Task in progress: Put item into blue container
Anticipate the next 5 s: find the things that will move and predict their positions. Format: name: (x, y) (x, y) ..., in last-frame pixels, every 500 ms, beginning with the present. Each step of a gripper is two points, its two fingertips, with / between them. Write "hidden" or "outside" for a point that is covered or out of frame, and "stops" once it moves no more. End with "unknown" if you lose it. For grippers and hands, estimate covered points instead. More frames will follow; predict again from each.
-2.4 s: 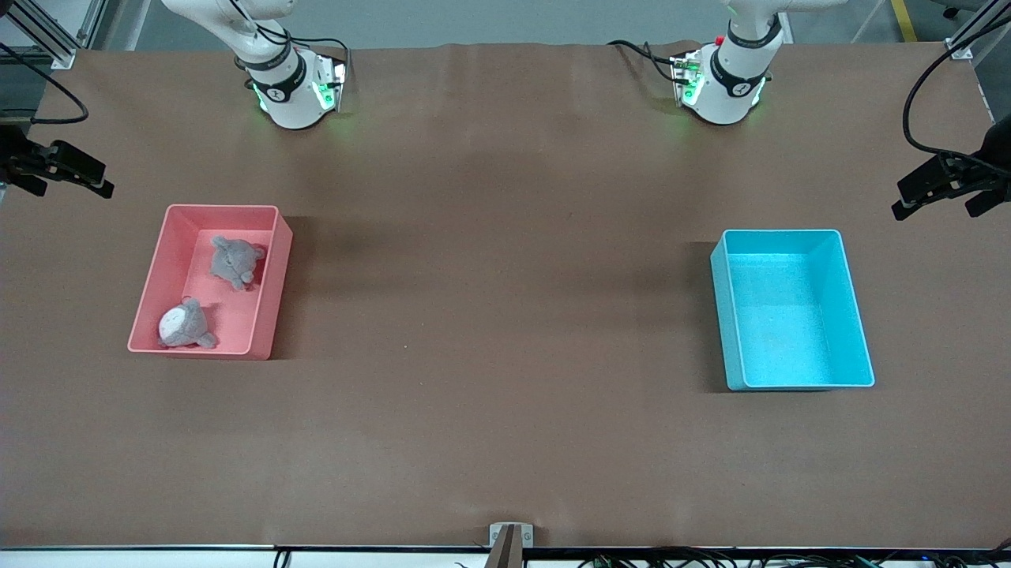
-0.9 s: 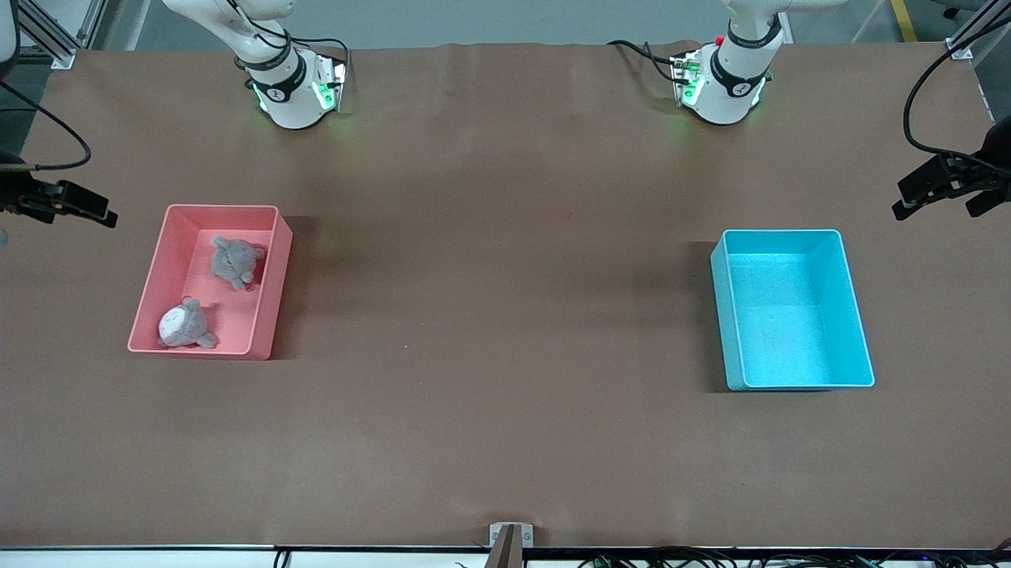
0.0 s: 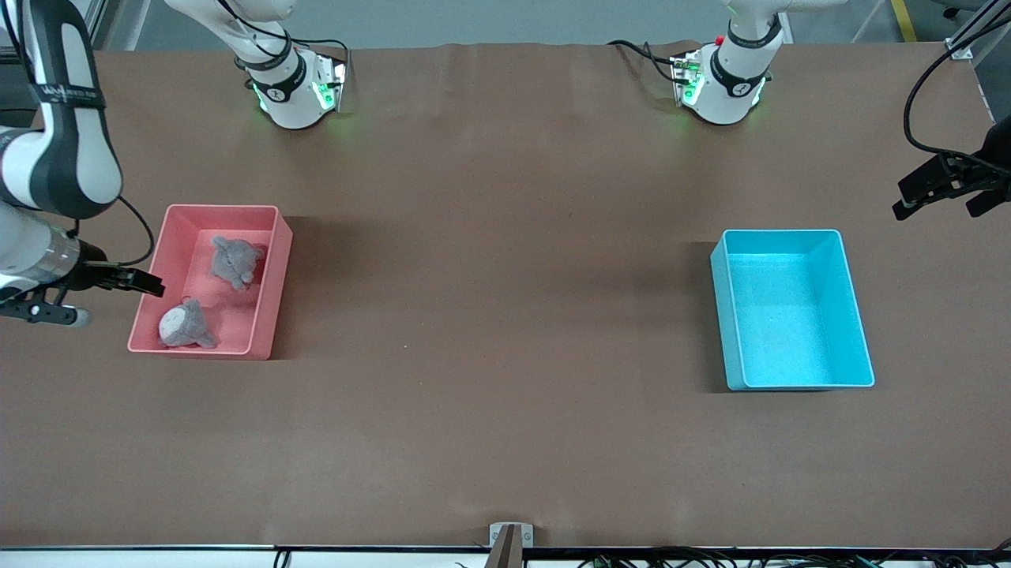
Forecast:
robot's left gripper: (898, 215)/(966, 212) (894, 219)/(961, 215) (886, 225)/(952, 222) stops
robot's right gripper: (112, 285)/(159, 291) (141, 297)/(183, 304) (159, 307)/(199, 314) (160, 311)/(199, 318) (160, 317)/(198, 324) (160, 319)/(196, 326) (167, 322)/(192, 327) (175, 324)/(187, 326) (176, 324)/(185, 326) (176, 320)/(185, 322) (164, 316)/(173, 318)

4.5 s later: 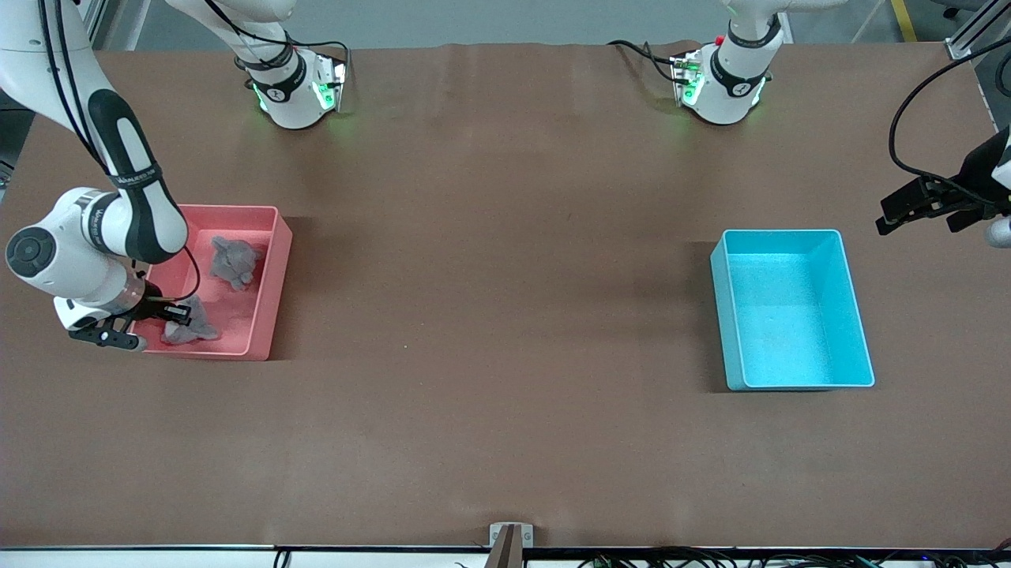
light grey plush toy with white face: (190, 320) (178, 317) (178, 305) (261, 295) (386, 292) (487, 288) (515, 306) stops
robot's left gripper: (881, 230)/(947, 227) (881, 230)/(947, 227) (878, 231)/(943, 229) (863, 233)/(928, 232) (804, 237)/(864, 239) (744, 255)/(799, 257) (682, 282)/(732, 280) (643, 300)/(690, 296) (577, 309)/(620, 302) (500, 305)/(541, 301) (495, 303)/(536, 300)
robot's right gripper: (176, 319)/(185, 321) (163, 316)/(173, 318) (161, 304)/(171, 306) (248, 291)/(257, 296) (382, 285)/(389, 293) (487, 275)/(492, 283) (509, 293)/(517, 308) (472, 290)/(500, 322) (334, 293)/(376, 318) (191, 283)/(238, 294) (180, 272)/(221, 278)

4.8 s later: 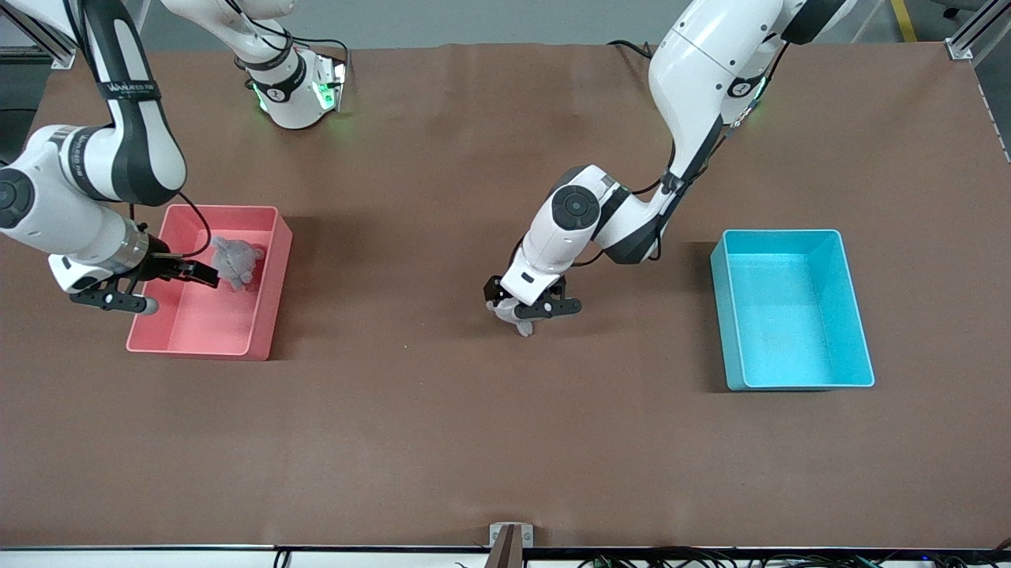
light grey plush toy with white face: (515, 306) (516, 307) (516, 308) (527, 312) (636, 310) (755, 306) (794, 318) (783, 323) (778, 327) (774, 345) (776, 344)
dark grey plush toy: (235, 262) (235, 262) (235, 262) (235, 262) (235, 262) (235, 262) (233, 263) (225, 259) (227, 253) (350, 260) (460, 279)
robot's left gripper: (494, 303)/(535, 299) (497, 306)/(536, 303) (503, 310)/(525, 308) (520, 314)/(529, 313) (614, 309)/(624, 307) (756, 310)/(766, 310) (793, 327)/(803, 327) (782, 329)/(791, 329) (774, 328)/(795, 329) (762, 318)/(812, 321) (696, 304)/(746, 304)
robot's right gripper: (171, 276)/(214, 283) (192, 263)/(231, 269) (203, 257)/(241, 262) (206, 255)/(243, 261) (209, 253)/(246, 258) (221, 256)/(240, 259) (228, 258)/(234, 258) (221, 252)/(227, 253) (215, 246)/(222, 248) (349, 254)/(355, 258) (469, 271)/(473, 275)

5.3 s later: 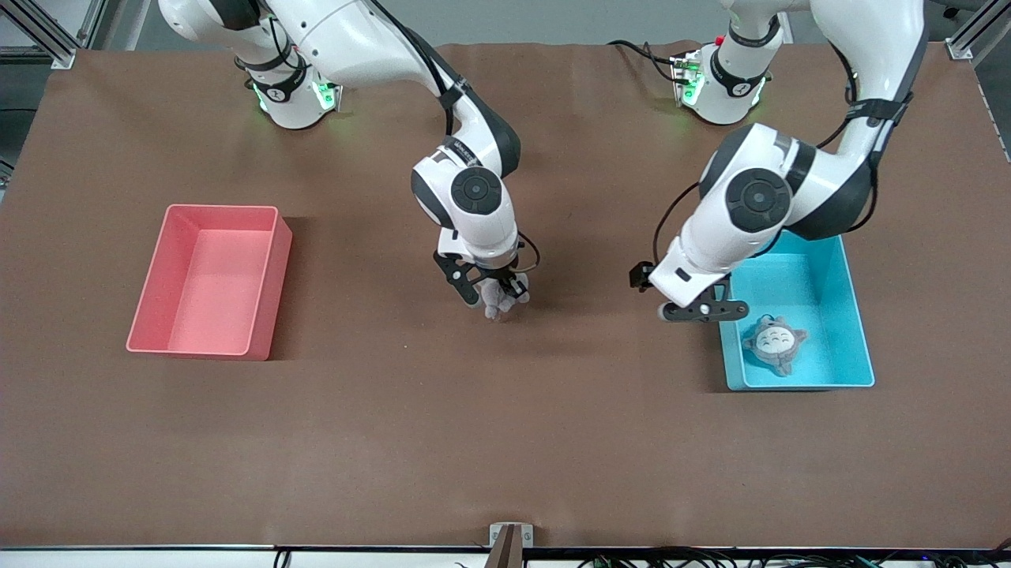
dark grey plush toy: (501, 292) (519, 295) (525, 305) (525, 305) (525, 305) (525, 305) (525, 305) (525, 305) (531, 309) (593, 313) (690, 312)
robot's left gripper: (643, 289)/(692, 287) (619, 284)/(667, 284) (609, 295)/(656, 288) (592, 299)/(638, 294) (536, 295)/(580, 288) (514, 303)/(555, 293) (499, 306)/(538, 296) (505, 307)/(536, 299) (516, 309)/(527, 306) (570, 309)/(582, 305) (685, 302)/(699, 300)
robot's right gripper: (503, 284)/(506, 288) (520, 289)/(525, 295) (503, 290)/(528, 317) (430, 298)/(466, 325) (274, 316)/(324, 327) (151, 302)/(205, 306) (88, 296)/(143, 300) (76, 298)/(133, 301) (96, 297)/(153, 297) (92, 292)/(150, 292) (71, 277)/(131, 275)

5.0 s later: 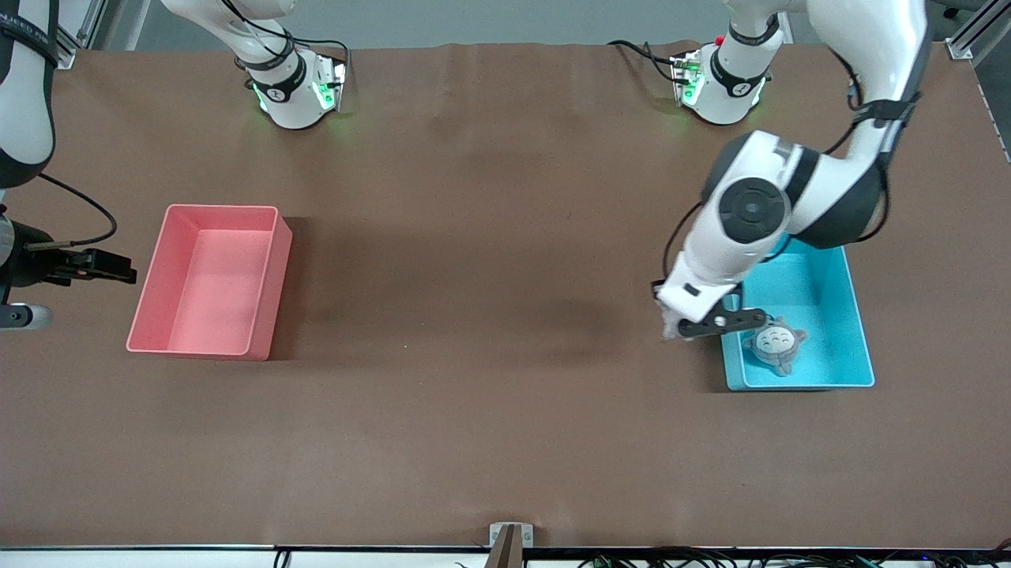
dark grey plush toy: (682, 312) (768, 308) (796, 305) (791, 304) (779, 286) stops
robot's left gripper: (678, 302)/(692, 300) (779, 297)/(793, 296) (792, 299)/(804, 299) (787, 300)/(802, 301) (787, 302)/(832, 305) (823, 292)/(876, 293) (865, 252)/(924, 249) (881, 231)/(944, 228) (881, 231)/(944, 228) (876, 230)/(939, 228) (871, 230)/(935, 229)
robot's right gripper: (72, 279)/(131, 277) (64, 247)/(124, 244) (64, 219)/(126, 214) (63, 217)/(127, 211) (42, 216)/(107, 212) (38, 215)/(104, 212) (41, 215)/(106, 212) (45, 214)/(110, 210) (55, 207)/(116, 202) stops

